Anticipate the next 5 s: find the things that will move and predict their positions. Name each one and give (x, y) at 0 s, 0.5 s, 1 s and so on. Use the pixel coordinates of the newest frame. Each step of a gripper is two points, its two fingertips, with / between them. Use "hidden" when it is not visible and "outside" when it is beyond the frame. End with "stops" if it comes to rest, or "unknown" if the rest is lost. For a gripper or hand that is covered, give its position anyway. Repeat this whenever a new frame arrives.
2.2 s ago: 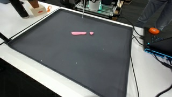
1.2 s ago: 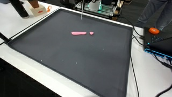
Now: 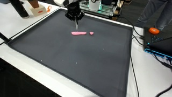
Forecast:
white dough scraper: (77, 25) (76, 27) (76, 29) (75, 30) (76, 32) (76, 33) (75, 32) (74, 30) (74, 29) (75, 30) (76, 32)
gripper: (76, 24)/(77, 24) (75, 26)/(76, 26) (75, 28)/(76, 28) (75, 29)/(75, 29) (76, 31)/(76, 31) (75, 32)/(76, 32) (74, 32)/(75, 32) (74, 29)/(74, 29) (74, 27)/(75, 27) (74, 29)/(75, 29) (76, 32)/(76, 32)

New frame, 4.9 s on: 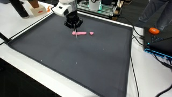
white dough scraper: (76, 32) (74, 33) (72, 32) (70, 29) (70, 24) (79, 19) (88, 19) (92, 23) (94, 28) (95, 30) (94, 30)
rounded pink dough chunk: (74, 33) (72, 33) (71, 34) (69, 34) stops
gripper: (75, 31)/(76, 31) (75, 33)/(76, 33) (69, 32)/(70, 32) (67, 31)/(68, 31) (69, 24)/(70, 24) (78, 17)/(78, 17) (88, 17)/(89, 17) (91, 22)/(91, 22) (93, 26)/(93, 26) (93, 28)/(94, 28) (93, 28)/(93, 28)

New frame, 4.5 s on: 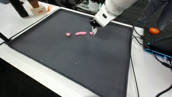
white dough scraper: (95, 30) (94, 30) (93, 31) (90, 32) (82, 32) (73, 30) (65, 28) (58, 26) (57, 27) (58, 27) (59, 27)
gripper: (93, 28)/(94, 28) (93, 28)/(93, 28) (92, 29)/(92, 29) (89, 30)/(90, 30) (82, 29)/(83, 30) (72, 29)/(73, 29) (64, 27)/(65, 27) (58, 27)/(58, 27) (57, 28)/(57, 28) stops

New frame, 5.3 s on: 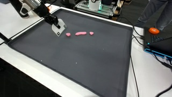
white dough scraper: (59, 27) (61, 27) (63, 27) (67, 29) (72, 30) (76, 29) (79, 25) (82, 18) (84, 13) (85, 11) (85, 12)
gripper: (59, 28)/(59, 28) (60, 28)/(61, 28) (62, 27)/(63, 27) (67, 28)/(67, 28) (72, 29)/(73, 29) (76, 28)/(76, 28) (80, 24)/(80, 24) (82, 17)/(83, 17) (84, 11)/(85, 11) (85, 9)/(85, 9) (85, 10)/(85, 10)

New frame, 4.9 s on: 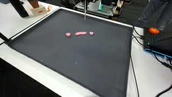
white dough scraper: (85, 10) (85, 16) (84, 24) (84, 28) (83, 29) (83, 30) (83, 31) (83, 32) (83, 33) (83, 33) (82, 32)
gripper: (85, 9)/(85, 9) (84, 16)/(85, 16) (84, 24)/(84, 23) (84, 27)/(84, 27) (83, 29)/(84, 29) (83, 29)/(83, 29) (83, 30)/(83, 30) (83, 32)/(83, 32) (83, 33)/(83, 33) (82, 33)/(82, 33) (81, 32)/(81, 31)

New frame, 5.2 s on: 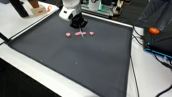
white dough scraper: (81, 32) (80, 30) (79, 28) (79, 27) (77, 25) (78, 22) (83, 20) (88, 24) (93, 28) (97, 31) (97, 33)
gripper: (81, 31)/(81, 31) (80, 29)/(80, 29) (78, 27)/(79, 27) (78, 26)/(78, 26) (77, 24)/(77, 24) (77, 20)/(77, 20) (81, 19)/(82, 19) (89, 21)/(89, 21) (94, 27)/(94, 27) (96, 30)/(97, 30) (96, 32)/(97, 32)

